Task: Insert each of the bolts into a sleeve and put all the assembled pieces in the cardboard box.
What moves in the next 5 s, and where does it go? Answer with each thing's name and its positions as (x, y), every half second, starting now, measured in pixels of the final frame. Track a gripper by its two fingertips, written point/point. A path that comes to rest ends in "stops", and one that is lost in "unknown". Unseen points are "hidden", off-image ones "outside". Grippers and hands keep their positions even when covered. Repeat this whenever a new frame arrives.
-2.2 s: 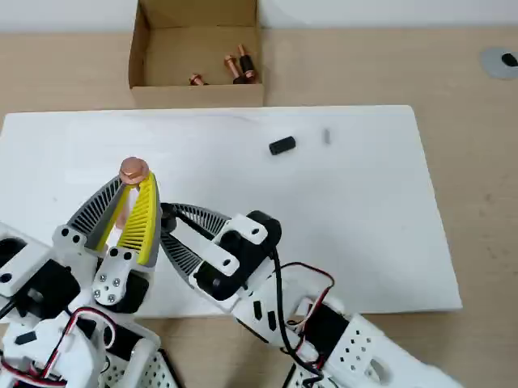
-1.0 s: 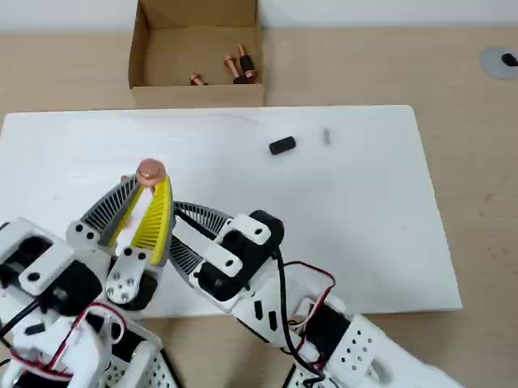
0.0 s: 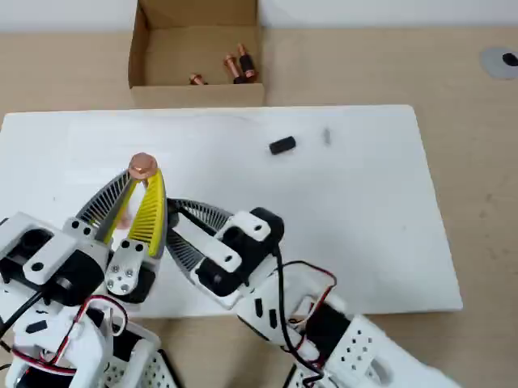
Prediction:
copper bolt: (151, 182) (153, 181) (155, 181) (157, 181) (165, 191) (173, 206) (192, 168) (202, 37) hidden hidden hidden
black sleeve: (169, 213) (172, 211) (172, 211) (172, 211) hidden hidden (189, 199) hidden hidden hidden hidden
left gripper: (134, 171)/(158, 170) (135, 171)/(160, 169) (138, 171)/(163, 169) (141, 171)/(165, 169) (149, 174)/(174, 177) (147, 179)/(178, 186) (115, 174)/(146, 179) (65, 170)/(96, 162) (79, 181)/(108, 177) (89, 194)/(117, 192) (89, 201)/(117, 199)
right gripper: (163, 215)/(170, 199) (165, 213)/(173, 198) (166, 213)/(174, 198) (167, 213)/(175, 198) (169, 214)/(178, 198) (171, 211)/(182, 195) (180, 172)/(197, 157) (191, 44)/(210, 34) (222, 29)/(239, 24) (219, 48)/(236, 44) (220, 58)/(236, 52)

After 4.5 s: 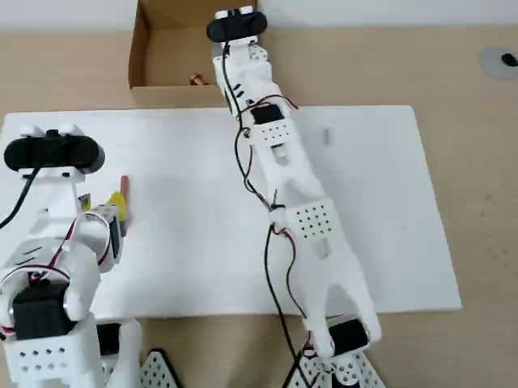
copper bolt: (123, 203) (123, 203) (123, 203) (123, 203) (123, 203) (123, 203) (123, 203) (123, 203) (123, 203) (120, 197) (112, 183)
left gripper: (89, 194)/(117, 192) (89, 201)/(117, 199) (90, 210)/(119, 208) (88, 215)/(117, 206) (85, 209)/(113, 190) (95, 175)/(124, 150) (112, 165)/(142, 126) (109, 198)/(135, 154) (107, 211)/(132, 171) (101, 208)/(124, 180) (98, 190)/(118, 176)
right gripper: (219, 48)/(236, 44) (220, 58)/(236, 52) (218, 63)/(247, 50) (229, 60)/(262, 43) (255, 56)/(283, 42) (297, 67)/(326, 56) (313, 72)/(343, 62) (326, 81)/(357, 74) (344, 102)/(375, 98) (351, 117)/(381, 114) (353, 122)/(384, 119)

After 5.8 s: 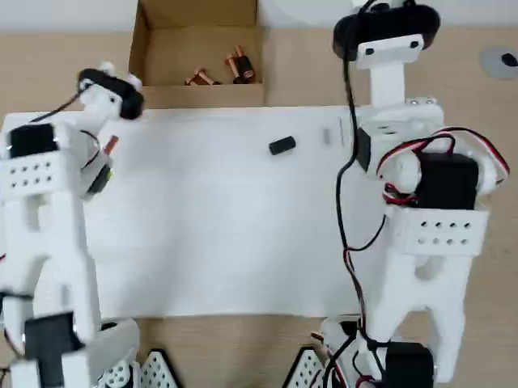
copper bolt: (100, 161) (110, 186) (119, 211) (126, 230) (126, 230) (126, 230) (127, 230) (124, 227) (118, 218) (111, 209) (96, 202)
left gripper: (91, 162)/(108, 170) (92, 177)/(114, 178) (93, 193)/(121, 187) (93, 220)/(118, 192) (95, 247)/(109, 204) (99, 253)/(106, 211) (109, 247)/(108, 221) (112, 236)/(109, 222) (103, 223)/(104, 210) (94, 210)/(100, 197) (82, 199)/(91, 187)
right gripper: (356, 129)/(388, 128) (362, 131)/(395, 131) (369, 133)/(401, 133) (373, 134)/(405, 136) (373, 134)/(405, 136) (370, 134)/(402, 135) (369, 133)/(401, 135) (369, 133)/(402, 135) (370, 133)/(402, 135) (370, 133)/(402, 135) (344, 139)/(366, 129)

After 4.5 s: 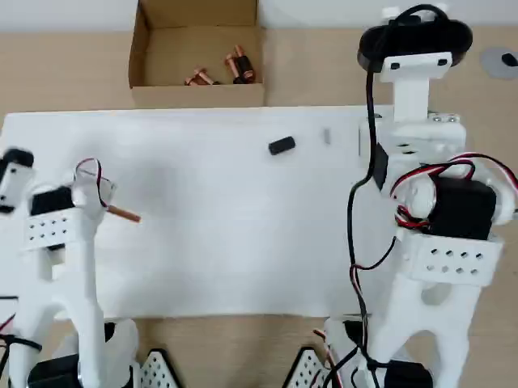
copper bolt: (111, 209) (96, 202) (81, 194) (70, 188) (73, 190) (84, 192) stops
left gripper: (94, 210)/(100, 197) (82, 199)/(91, 187) (70, 189)/(82, 176) (61, 181)/(75, 168) (66, 185)/(80, 173) (76, 187)/(91, 175) stops
right gripper: (370, 133)/(402, 135) (344, 139)/(366, 129) (318, 145)/(329, 122) (295, 150)/(297, 118) (285, 155)/(285, 124) (283, 160)/(280, 132) (283, 160)/(281, 131) (282, 157)/(284, 129) (280, 154)/(287, 126) (279, 157)/(284, 130) (278, 159)/(282, 134)

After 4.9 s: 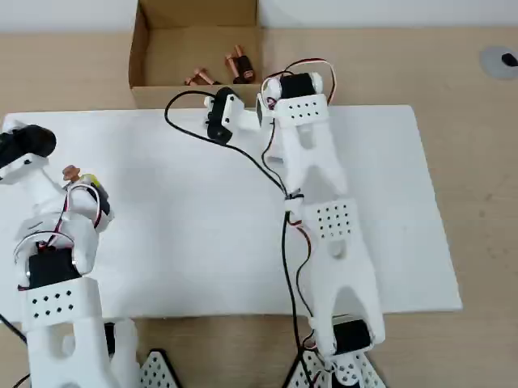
copper bolt: (84, 192) (85, 193) (85, 193) (87, 190) (88, 187) (83, 181) (51, 171) (50, 165) (95, 147) (162, 161) (157, 183)
black sleeve: hidden hidden hidden hidden hidden hidden (197, 158) (185, 171) (170, 214) stops
left gripper: (77, 187)/(92, 175) (78, 188)/(93, 176) (78, 188)/(93, 176) (76, 181)/(92, 173) (73, 176)/(89, 169) (64, 173)/(83, 163) (31, 171)/(56, 158) (31, 163)/(51, 150) (74, 145)/(96, 133) (142, 154)/(168, 145) (140, 172)/(164, 168)
right gripper: (278, 158)/(282, 133) (278, 160)/(282, 138) (279, 155)/(282, 141) (289, 119)/(298, 107) (293, 97)/(307, 86) (276, 132)/(291, 120) (191, 167)/(206, 154) (177, 180)/(195, 166) (160, 220)/(173, 199) stops

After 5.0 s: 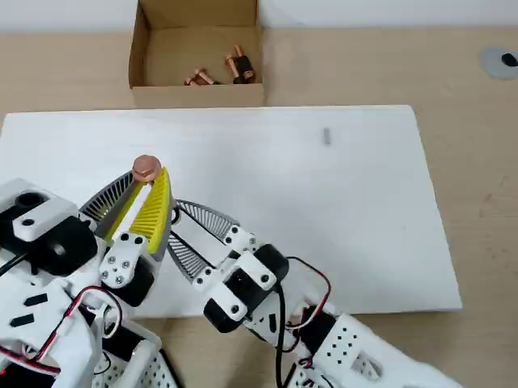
copper bolt: (157, 183) (159, 189) (161, 197) (166, 213) (169, 219) (183, 209) (209, 145) (227, 86) hidden hidden (228, 39)
black sleeve: (171, 215) (171, 216) (172, 216) hidden hidden hidden hidden (228, 94) hidden hidden hidden
left gripper: (140, 172)/(164, 168) (142, 175)/(166, 173) (146, 183)/(170, 182) (158, 194)/(181, 199) (149, 193)/(183, 204) (120, 188)/(168, 196) (92, 192)/(129, 192) (71, 211)/(87, 207) (66, 229)/(74, 229) (73, 229)/(80, 228) (79, 229)/(86, 228)
right gripper: (163, 221)/(176, 200) (164, 222)/(175, 202) (164, 222)/(175, 202) (164, 222)/(174, 202) (163, 222)/(174, 202) (173, 213)/(186, 193) (197, 148)/(217, 133) (210, 59)/(234, 49) (206, 18)/(227, 11) (214, 35)/(232, 29) (220, 49)/(238, 43)

